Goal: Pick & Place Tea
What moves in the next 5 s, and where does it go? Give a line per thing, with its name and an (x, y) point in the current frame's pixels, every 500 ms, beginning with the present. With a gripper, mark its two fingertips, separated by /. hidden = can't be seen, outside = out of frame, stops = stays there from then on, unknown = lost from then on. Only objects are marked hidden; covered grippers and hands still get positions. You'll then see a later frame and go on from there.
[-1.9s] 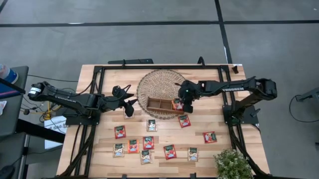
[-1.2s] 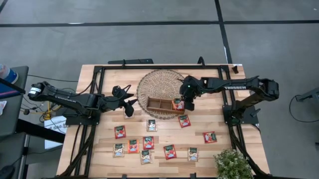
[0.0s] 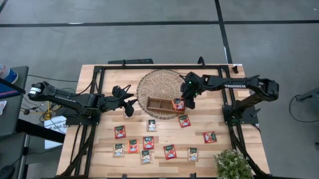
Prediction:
robot's right gripper: (181, 100)/(181, 98) (181, 101)/(181, 98) (181, 101)/(181, 100) (181, 101)/(181, 101) (180, 100)/(180, 100) (181, 98)/(181, 98) (183, 99)/(183, 99) (182, 102)/(182, 102) (183, 103)/(183, 103) (183, 105)/(183, 105) (184, 108)/(185, 105)

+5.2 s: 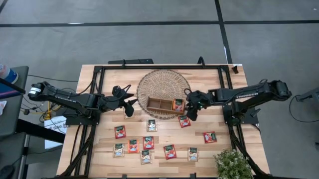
robot's left gripper: (135, 95)/(138, 99) (138, 109)/(139, 114) (138, 115)/(139, 118) (131, 132)/(133, 137) (133, 138)/(134, 143) (135, 137)/(135, 143) (133, 139)/(133, 144) (133, 139)/(134, 144) (134, 141)/(134, 141) (135, 136)/(135, 136) (149, 117)/(149, 117)
robot's right gripper: (185, 110)/(186, 106) (206, 116)/(207, 113) (207, 120)/(208, 117) (205, 120)/(205, 118) (205, 120)/(205, 118) (205, 121)/(205, 118) (204, 121)/(205, 118) (204, 121)/(204, 118) (204, 121)/(204, 118) (204, 121)/(204, 118) (197, 119)/(197, 117)

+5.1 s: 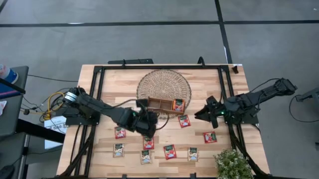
orange tea bag: hidden hidden (164, 105) (165, 104) (165, 104) (165, 103) (165, 103) (170, 99) (178, 97) (178, 100) (179, 102)
robot's left gripper: (153, 112)/(153, 112) (162, 101)/(162, 101) (160, 99)/(160, 99) (160, 98)/(160, 98) (161, 98)/(161, 98) (161, 99)/(161, 99) (160, 96)/(160, 96) (149, 88)/(150, 93) (136, 94)/(139, 99) (135, 100)/(139, 105) (129, 98)/(132, 102)
robot's right gripper: (194, 117)/(194, 115) (179, 108)/(179, 104) (167, 102)/(168, 97) (163, 99)/(164, 94) (164, 99)/(164, 96) (164, 98)/(164, 98) (164, 96)/(164, 96) (169, 93)/(169, 93) (182, 93)/(182, 93) (181, 97)/(181, 97) (183, 96)/(183, 96)

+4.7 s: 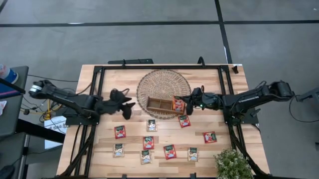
robot's left gripper: (132, 99)/(136, 103) (129, 98)/(132, 102) (129, 99)/(132, 102) (129, 99)/(132, 103) (129, 100)/(132, 104) (129, 100)/(132, 104) (129, 101)/(132, 105) (130, 101)/(132, 106) (130, 103)/(132, 108) stops
robot's right gripper: (180, 98)/(180, 98) (185, 98)/(185, 98) (182, 99)/(182, 99) (181, 101)/(181, 101) (181, 102)/(181, 102) (181, 103)/(181, 103) (181, 104)/(181, 104) (180, 106)/(181, 103) (175, 104)/(176, 103) (181, 115)/(181, 115) (191, 126)/(191, 126)

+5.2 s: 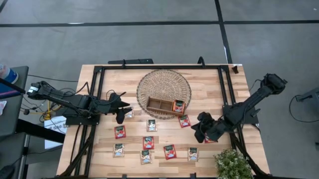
robot's right gripper: (191, 128)/(191, 128) (203, 129)/(203, 129) (195, 126)/(195, 126) (192, 122)/(192, 121) (188, 120)/(190, 116) (186, 119)/(188, 114) (187, 120)/(188, 116) (190, 122)/(191, 119) (192, 123)/(192, 122) stops

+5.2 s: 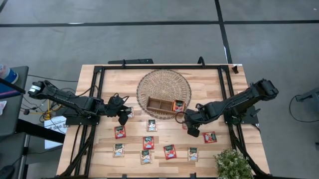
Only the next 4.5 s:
red tea bag: (187, 124) (177, 109) (170, 104) (166, 104) stops
robot's right gripper: (191, 123)/(191, 123) (180, 110)/(180, 110) (173, 99)/(173, 99) (168, 103)/(168, 103) (169, 104)/(169, 104) (170, 101)/(170, 101) (170, 104)/(171, 102) (183, 108)/(184, 104) (206, 129)/(208, 125) (211, 139)/(214, 137)

